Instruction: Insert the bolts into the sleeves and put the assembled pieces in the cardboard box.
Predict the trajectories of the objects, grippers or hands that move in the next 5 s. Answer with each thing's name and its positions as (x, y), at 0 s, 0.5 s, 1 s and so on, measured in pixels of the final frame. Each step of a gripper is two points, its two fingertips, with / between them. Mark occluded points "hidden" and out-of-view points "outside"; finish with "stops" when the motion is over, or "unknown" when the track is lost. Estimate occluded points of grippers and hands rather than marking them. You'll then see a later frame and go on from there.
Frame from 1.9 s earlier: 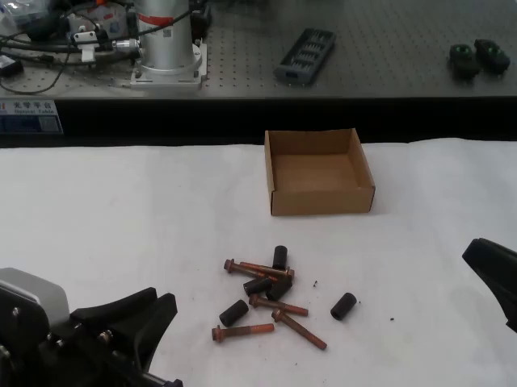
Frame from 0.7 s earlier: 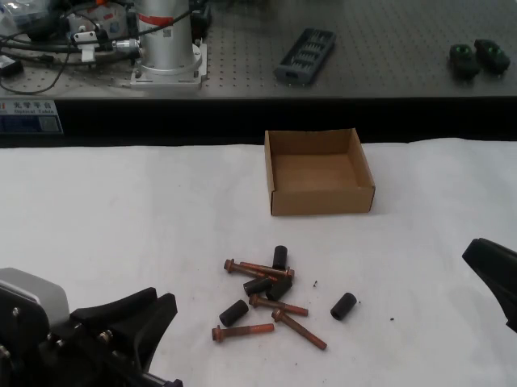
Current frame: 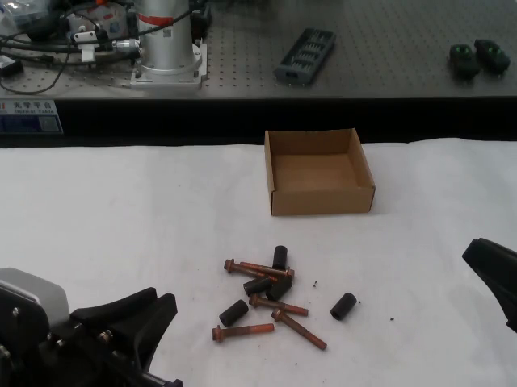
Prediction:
robot's left gripper: (155, 299)/(169, 304) (155, 299)/(169, 304) (155, 299)/(169, 304) (155, 341)/(168, 347) (154, 365)/(167, 371) (158, 361)/(170, 367) outside (216, 327)/(223, 331) (220, 331)/(227, 335) (215, 322)/(222, 324) (215, 322)/(222, 324)
robot's right gripper: (477, 252)/(481, 252) (477, 252)/(481, 252) (477, 252)/(481, 252) (477, 252)/(481, 252) (477, 252)/(481, 252) (489, 233)/(492, 233) outside outside (505, 209)/(503, 211) (497, 221)/(494, 222) (499, 220)/(496, 221)

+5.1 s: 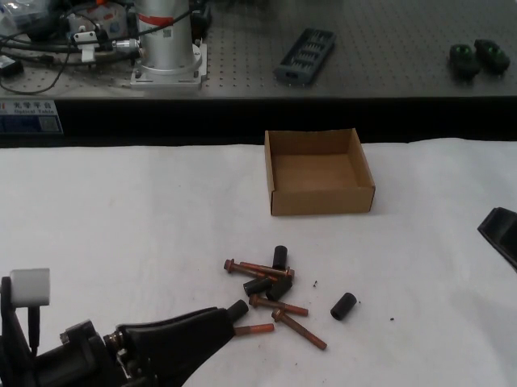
robot's left gripper: (215, 322)/(222, 324) (232, 250)/(241, 251) (144, 242)/(156, 242) (85, 270)/(97, 268) (84, 280)/(96, 278) (93, 287)/(104, 284) (105, 293)/(115, 288) (110, 294)/(119, 289) (111, 294)/(120, 290) (114, 296)/(123, 291) (121, 295)/(129, 291)
robot's right gripper: (499, 220)/(496, 221) (449, 142)/(448, 143) (369, 191)/(373, 192) (289, 306)/(297, 303) (296, 299)/(304, 294) (288, 309)/(296, 303) (289, 319)/(295, 314) (285, 320)/(287, 318) (286, 319)/(290, 316) (290, 329)/(301, 318) (292, 336)/(304, 324)

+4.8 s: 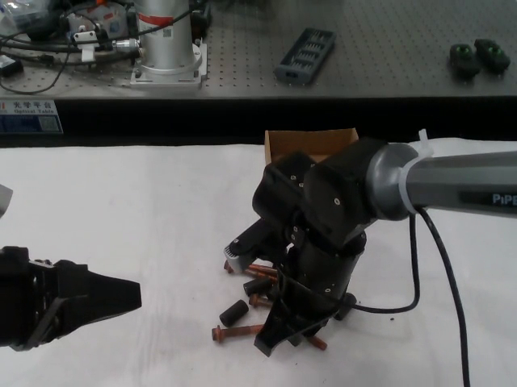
rusty flange bolt: (298, 329) (298, 329) (299, 329) (291, 336) (279, 287) (284, 202) (303, 216) (322, 230) (324, 237) (321, 241) (321, 243)
rusty flange bolt: (242, 331) (242, 331) (242, 331) (239, 335) (235, 341) stops
robot's left gripper: (120, 298)/(128, 294) (121, 294)/(129, 290) (119, 290)/(127, 286) (118, 289)/(126, 284) (113, 284)/(121, 284) (134, 319)/(144, 321) (204, 301)/(214, 307) (210, 309)/(220, 315) (231, 311)/(240, 318) (237, 290)/(252, 304) (244, 292)/(256, 309)
robot's right gripper: (293, 337)/(304, 326) (287, 328)/(298, 316) (294, 331)/(305, 319) (296, 330)/(299, 327) (264, 306)/(268, 304) (270, 166)/(274, 165) (322, 156)/(325, 155) (323, 216)/(326, 216) (318, 224)/(321, 225) (318, 227)/(320, 227) (316, 231)/(318, 231)

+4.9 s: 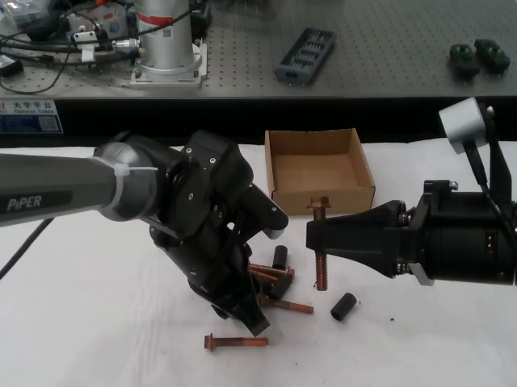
rusty flange bolt: (321, 243) (322, 246) (325, 246) (326, 245) (326, 246) (326, 247) (326, 247) (326, 247) (326, 248) (326, 237) (380, 219)
black cylindrical sleeve: (228, 307) hidden hidden hidden hidden hidden hidden hidden hidden (279, 331) (274, 269)
robot's left gripper: (241, 294)/(254, 311) (243, 304)/(254, 321) (240, 310)/(251, 327) (246, 312)/(254, 326) (243, 315)/(250, 325) (247, 316)/(257, 329) (250, 311)/(263, 328) (255, 310)/(268, 327) (249, 316)/(257, 328) (264, 327)/(273, 336) (267, 279)/(277, 282)
robot's right gripper: (316, 229)/(318, 229) (313, 235)/(315, 235) (322, 230)/(323, 230) (322, 229)/(324, 229) (322, 230)/(324, 230) (322, 230)/(324, 231) (322, 230)/(324, 231) (322, 231)/(324, 232) (322, 232)/(323, 232) (321, 229)/(323, 229) (382, 190)/(383, 191)

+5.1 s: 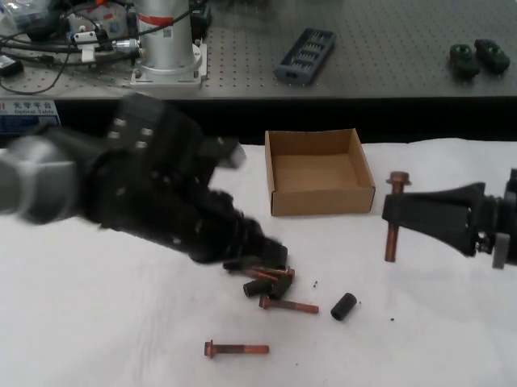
rusty flange bolt: (394, 215) (402, 180) (388, 206) (368, 238) (350, 257) (345, 260) (345, 260) (339, 270) (334, 275) stops
black cylindrical sleeve: (273, 254) (330, 256) (335, 284) (334, 298) (325, 318) (324, 330) (329, 339) (325, 342) (327, 335) (330, 325) (329, 312)
robot's left gripper: (269, 253)/(279, 256) (324, 263)/(334, 264) (337, 287)/(346, 289) (327, 317)/(336, 322) (324, 316)/(332, 322) (317, 339)/(325, 346) (325, 349)/(332, 356) (320, 353)/(328, 358) (323, 358)/(330, 363) (323, 335)/(331, 338) (321, 320)/(330, 319)
robot's right gripper: (393, 202)/(394, 203) (402, 170)/(402, 172) (384, 204)/(384, 205) (380, 218)/(380, 220) (343, 251)/(344, 252) (343, 249)/(344, 250) (343, 249)/(344, 250) (340, 255)/(341, 256) (329, 265)/(329, 267) (329, 263)/(329, 264) (329, 260)/(330, 262)

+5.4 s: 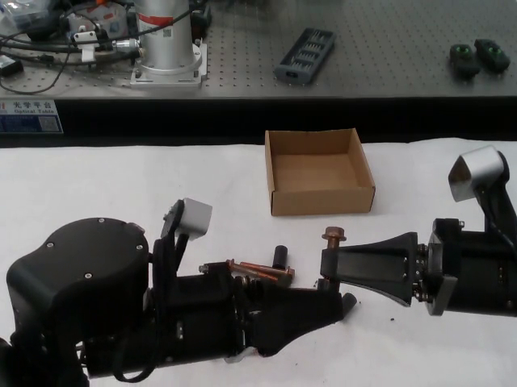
rusty flange bolt: (331, 273) (312, 272) (304, 193) (316, 156) (322, 164) (305, 158) (295, 165) (294, 191) stops
black cylindrical sleeve: (328, 295) (315, 256) (306, 178) (319, 144) (325, 154) (309, 149) (298, 160) (296, 192) stops
robot's left gripper: (321, 304)/(330, 304) (311, 273)/(322, 278) (299, 191)/(311, 195) (314, 157)/(324, 160) (327, 160)/(336, 164) (310, 138)/(319, 141) (299, 153)/(309, 156) (294, 148)/(315, 156) (266, 184)/(280, 197) (248, 219)/(267, 222) (235, 129)/(257, 133)
robot's right gripper: (329, 260)/(330, 262) (327, 258)/(331, 269) (368, 306)/(371, 314) (378, 326)/(379, 328) (403, 341)/(403, 343) (420, 347)/(421, 348) (420, 348)/(421, 349) (420, 348)/(421, 349) (420, 300)/(421, 301) (410, 298)/(411, 299) (382, 256)/(384, 256)

